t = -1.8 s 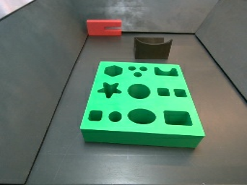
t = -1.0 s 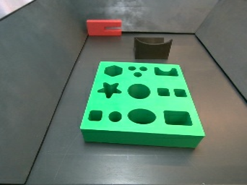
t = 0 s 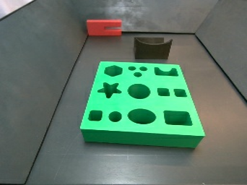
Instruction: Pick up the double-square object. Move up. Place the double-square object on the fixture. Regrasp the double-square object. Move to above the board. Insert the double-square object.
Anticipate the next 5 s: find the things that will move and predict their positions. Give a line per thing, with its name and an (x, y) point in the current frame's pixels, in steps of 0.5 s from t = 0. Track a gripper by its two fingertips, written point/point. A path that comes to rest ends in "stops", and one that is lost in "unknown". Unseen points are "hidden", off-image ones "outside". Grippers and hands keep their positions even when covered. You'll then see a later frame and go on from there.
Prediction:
gripper: (132, 2)/(107, 0) (129, 6)/(107, 2) (123, 6)/(104, 2) (120, 13)/(106, 7) (115, 19)/(105, 11) (117, 23)/(109, 15) (117, 30)/(110, 21) (117, 37)/(112, 28) (115, 42)/(112, 32) (114, 42)/(115, 33) (114, 40)/(114, 35)

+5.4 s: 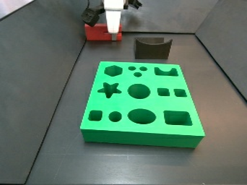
red double-square block: (103, 32) (103, 26) (103, 18) (102, 8) (102, 2) hidden (114, 2) (127, 6) (141, 6) (156, 0) (155, 0)
gripper: (115, 40)/(115, 36) (115, 36)/(115, 32) (115, 27)/(115, 23) (115, 17)/(115, 13) (115, 4)/(115, 1) outside (132, 6)/(126, 3) (145, 9)/(136, 7) (155, 5)/(144, 5) (161, 2)/(149, 3) (160, 2)/(149, 2)

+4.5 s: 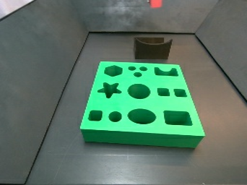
red double-square block: (156, 0) (155, 0) (155, 8) (155, 16) (154, 22) (154, 28) (154, 31) stops
gripper: (161, 2)/(149, 3) (160, 2)/(149, 2) (158, 14)/(148, 14) (157, 33)/(147, 33) (157, 45)/(147, 45) (163, 44)/(142, 44) (167, 27)/(144, 26) (172, 14)/(147, 13) outside outside outside

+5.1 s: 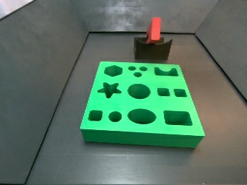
red double-square block: (154, 31) (154, 31) (154, 31) (154, 31) (154, 31) (154, 31) (154, 23) (156, 9) (153, 1) hidden hidden
gripper: outside outside outside outside (173, 14)/(146, 13) (169, 32)/(144, 33) (162, 31)/(151, 31) (164, 12)/(152, 12) outside outside outside

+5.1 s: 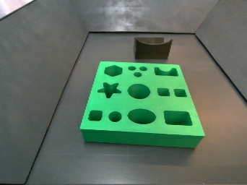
red double-square block: hidden (123, 0) (119, 2) (124, 6) (146, 13) (157, 19) (158, 20) (159, 23) (163, 27) (174, 34) (182, 45)
gripper: outside outside outside outside outside outside outside outside (160, 8)/(155, 1) (174, 20)/(171, 12) (183, 44)/(180, 35)

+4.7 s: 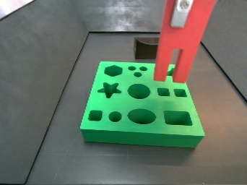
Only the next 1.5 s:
red double-square block: (181, 37) (183, 50) (182, 62) (172, 75)
green board with shaped holes: (142, 103) (142, 103) (141, 104) (136, 108)
gripper: (178, 27)/(176, 19) (189, 47)/(185, 38) (178, 54)/(175, 44) (166, 76)/(162, 66)

